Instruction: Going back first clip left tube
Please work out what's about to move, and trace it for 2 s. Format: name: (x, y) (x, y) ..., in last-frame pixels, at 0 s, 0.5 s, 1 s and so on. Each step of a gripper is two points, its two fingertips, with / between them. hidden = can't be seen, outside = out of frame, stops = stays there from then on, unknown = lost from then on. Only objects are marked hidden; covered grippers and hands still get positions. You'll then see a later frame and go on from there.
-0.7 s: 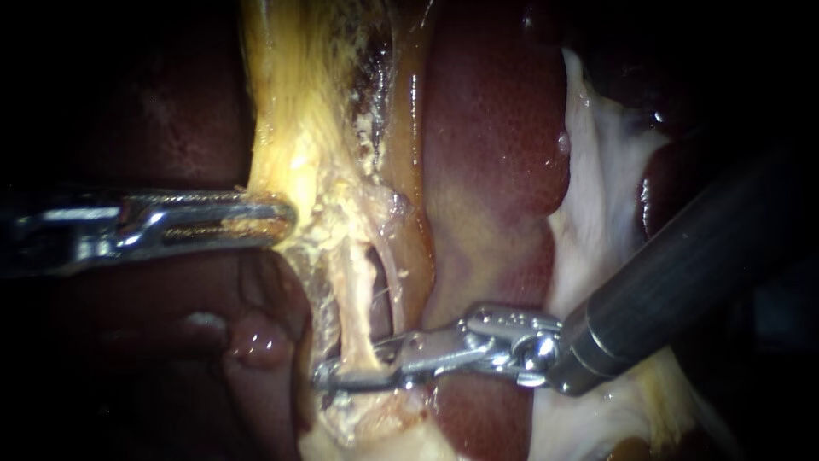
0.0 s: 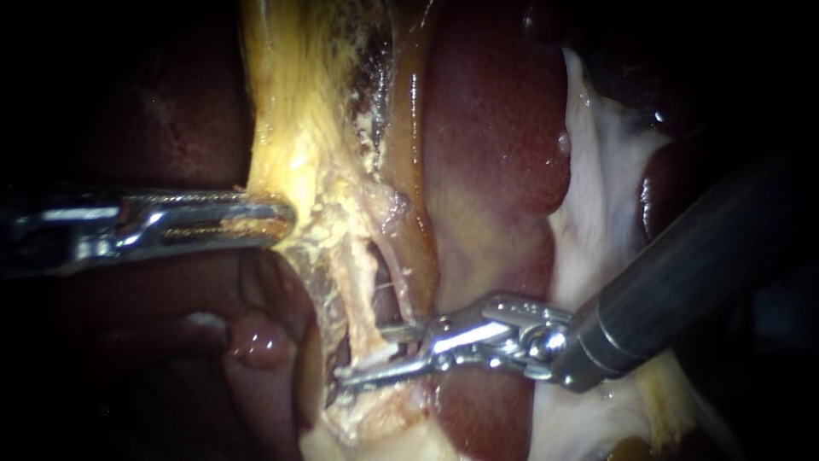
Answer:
left gripper: (294, 213)/(292, 232) (289, 213)/(287, 232) (288, 212)/(286, 231) (299, 211)/(296, 230) (314, 211)/(310, 230)
right gripper: (340, 338)/(335, 380) (384, 312)/(386, 372) (433, 272)/(440, 344) (461, 229)/(468, 311) (470, 220)/(476, 303)

